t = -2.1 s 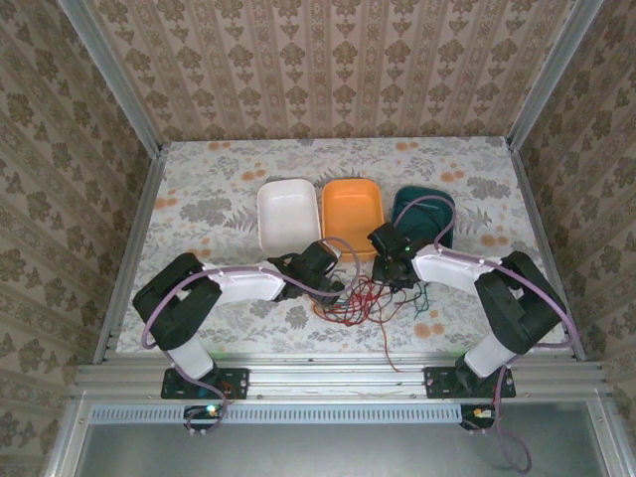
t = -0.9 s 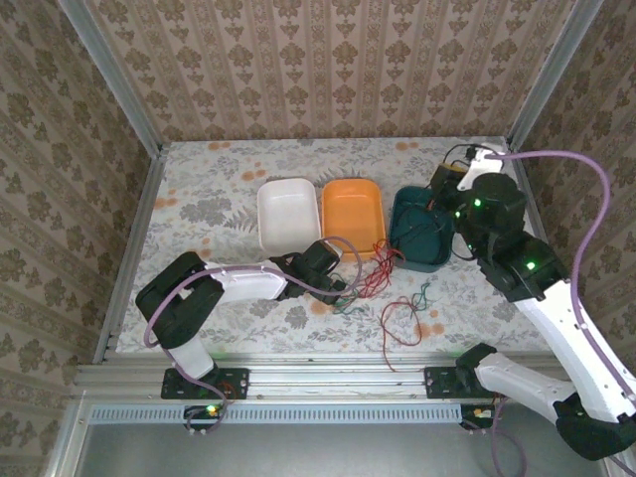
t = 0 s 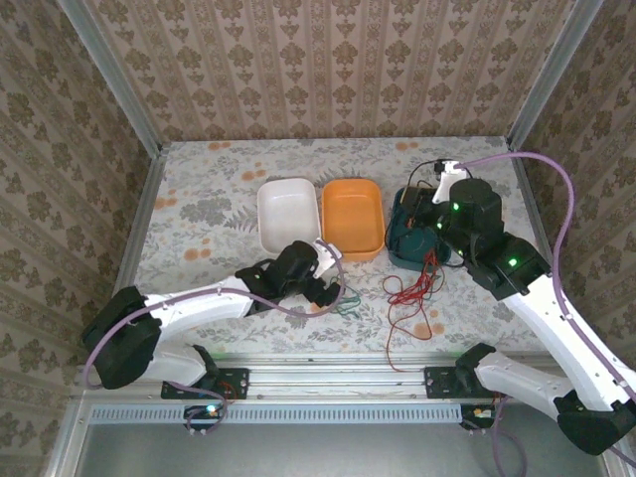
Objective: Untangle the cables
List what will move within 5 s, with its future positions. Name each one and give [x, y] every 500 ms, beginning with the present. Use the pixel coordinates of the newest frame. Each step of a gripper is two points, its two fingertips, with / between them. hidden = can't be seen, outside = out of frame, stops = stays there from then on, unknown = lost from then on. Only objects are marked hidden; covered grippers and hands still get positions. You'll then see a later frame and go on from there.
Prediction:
black cable: [407, 225] [394, 221] [405, 215] [417, 215] [428, 215] [435, 216] [427, 216] [418, 217] [414, 222] [414, 230] [414, 231]
red cable: [418, 281] [418, 281] [418, 281] [406, 272] [393, 263] [381, 256] [372, 260] [362, 265] stops
red cable: [418, 281] [418, 281] [418, 281] [405, 272] [391, 263] [379, 257] [369, 261] [359, 265] stops
red cable: [414, 285] [414, 285] [414, 285] [401, 276] [387, 267] [374, 260] [364, 263] [355, 267] stops
green cable: [346, 301] [344, 304] [347, 305] [345, 305] [344, 304] [342, 304] [338, 305] [334, 306] stops
robot's left gripper: [314, 257]/[339, 284] [368, 254]/[384, 290] [383, 263]/[397, 297] [408, 273]/[417, 305] [386, 280]/[386, 281] [339, 279]/[340, 280] [325, 282]/[326, 282] stops
robot's right gripper: [406, 189]/[408, 189] [391, 177]/[393, 178] [423, 166]/[425, 167] [429, 185]/[430, 186] [457, 184]/[458, 185] [510, 153]/[512, 154] [482, 131]/[485, 131] [440, 134]/[442, 134] [420, 180]/[422, 180] [414, 210]/[416, 211] [412, 211]/[431, 218]

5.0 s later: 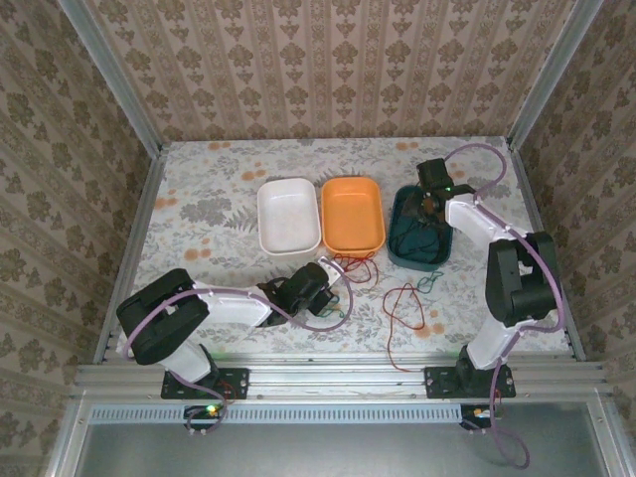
black cable: [414, 231] [409, 223] [404, 216] [401, 213] [401, 215] [401, 217] [404, 221] [411, 228] [414, 231] [414, 231] [417, 227]
robot's right gripper: [412, 211]/[431, 219] [418, 207]/[446, 218] [396, 232]/[426, 245] [397, 232]/[425, 243] [359, 179]/[388, 187] [365, 163]/[395, 171] [382, 181]/[388, 182] [420, 201]/[421, 202] [413, 231]/[414, 231] [406, 216]/[426, 223] [406, 235]/[431, 242]

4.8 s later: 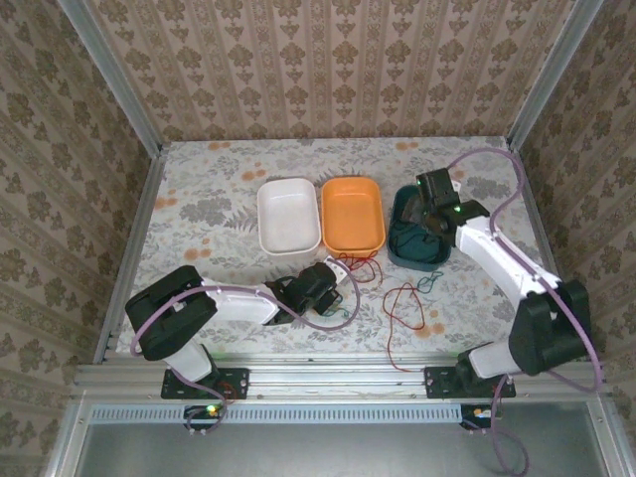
red cable: [401, 321] [401, 321] [404, 321] [394, 290] [370, 212] [347, 218] [347, 225] stops
red cable: [361, 266] [361, 266] [361, 266] [361, 266] [359, 267] [357, 269] [352, 273] [349, 275] [352, 276] stops
red cable: [357, 266] [357, 266] [357, 266] [357, 266] [354, 268] [350, 269] [345, 275] [341, 278] [344, 279] stops
red cable: [353, 268] [353, 268] [353, 268] [353, 268] [351, 269] [347, 271] [341, 277] stops
green cable: [334, 307] [334, 307] [334, 307] [332, 307] [331, 309] [324, 312] stops
robot's left gripper: [328, 281]/[329, 282] [329, 280]/[329, 281] [329, 280]/[330, 281] [331, 279]/[331, 280] [327, 281]/[328, 281] [323, 273]/[329, 279] [301, 255]/[323, 269] [284, 249]/[311, 261] [301, 266]/[324, 283] [313, 272]/[333, 293] [313, 272]/[334, 293]
robot's right gripper: [414, 210]/[436, 220] [393, 282]/[417, 284] [398, 291]/[399, 291] [388, 254]/[389, 254] [379, 176]/[380, 176] [345, 182]/[346, 182] [345, 214]/[346, 214] [349, 204]/[371, 207] [354, 263]/[370, 263] [357, 275]/[372, 275] [363, 275]/[378, 275]

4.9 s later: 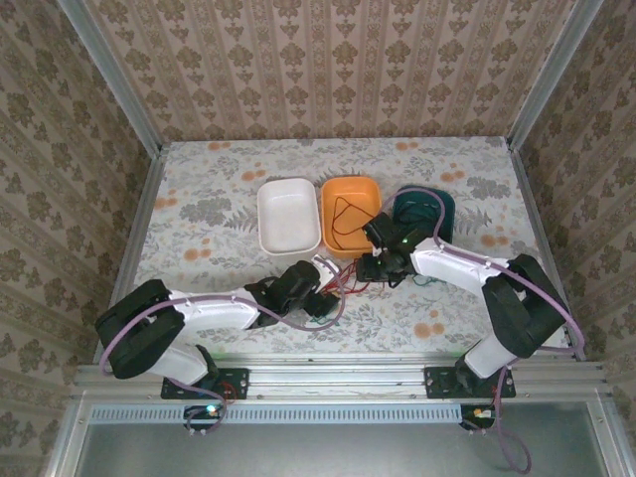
red cable: [356, 276] [358, 271] [364, 245] [373, 184] [358, 200] [352, 217] [350, 224] stops
red cable: [347, 279] [347, 279] [348, 279] [346, 279] [345, 280] [343, 280] [342, 280] [342, 280] [345, 277] [347, 255] [348, 222]
robot's left gripper: [313, 272]/[333, 293] [312, 273]/[333, 294] [312, 274]/[333, 295] [310, 274]/[332, 294] [299, 251]/[326, 267] [266, 247]/[297, 257] [275, 256]/[304, 270] [292, 274]/[317, 293] stops
robot's right gripper: [363, 275]/[378, 275] [368, 277]/[369, 277] [371, 230]/[372, 230] [401, 157]/[402, 157] [374, 174]/[375, 175] [362, 219]/[363, 220] [359, 199]/[378, 202] [345, 265]/[362, 262] [352, 270]/[352, 270] [349, 238]/[350, 238] [372, 181]/[373, 181]

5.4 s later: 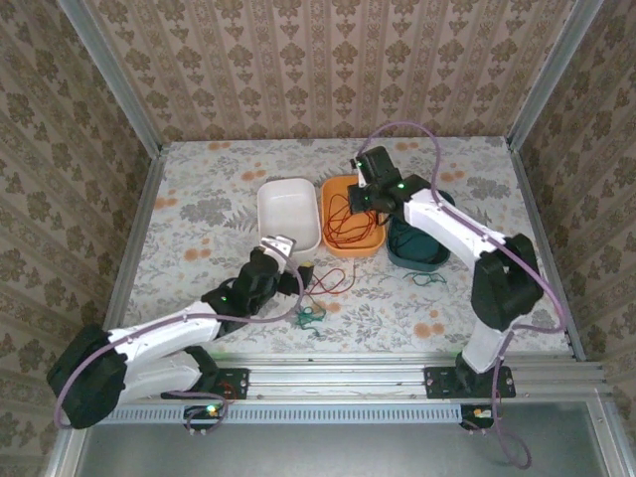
robot's left gripper: [275, 250]/[307, 263] [265, 253]/[297, 263] [258, 260]/[290, 267] [252, 264]/[284, 268] [254, 265]/[286, 269] [265, 269]/[295, 278] [281, 282]/[307, 297] [269, 272]/[299, 284] [255, 272]/[286, 280] [258, 277]/[288, 287] [282, 282]/[308, 298]
robot's right gripper: [356, 197]/[357, 196] [342, 201]/[360, 197] [320, 259]/[335, 250] [325, 295]/[340, 284] [325, 296]/[339, 282] [328, 288]/[330, 285] [332, 274]/[333, 273] [319, 286]/[333, 276] [318, 291]/[331, 277] [318, 292]/[331, 278] [337, 283]/[354, 272]

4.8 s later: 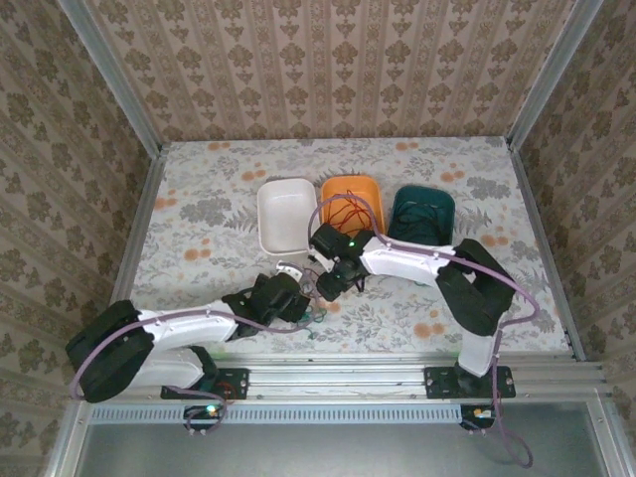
red cable: [324, 280] [336, 278] [338, 277] [341, 260] [347, 238] [358, 209] [354, 224] stops
green cable: [312, 318] [315, 322] [315, 322] [315, 323] [315, 324] [315, 323] [317, 319] [319, 312] [319, 311] [319, 311] [325, 307]
robot's left gripper: [273, 281]/[301, 296] [288, 283]/[312, 300] [287, 282]/[312, 299] [286, 280]/[313, 299] [285, 280]/[314, 300] [284, 280]/[313, 299] [283, 273]/[314, 293] [277, 258]/[310, 275] [280, 261]/[312, 278] [294, 270]/[311, 280] [311, 273]/[311, 274]
robot's right gripper: [329, 292]/[343, 279] [347, 281]/[364, 273] [355, 277]/[357, 276] [356, 259]/[357, 259] [374, 181]/[375, 181] [385, 155]/[386, 154] [358, 205]/[359, 205] [352, 203]/[370, 201] [364, 259]/[383, 257] [339, 291]/[356, 288] [318, 299]/[329, 297]

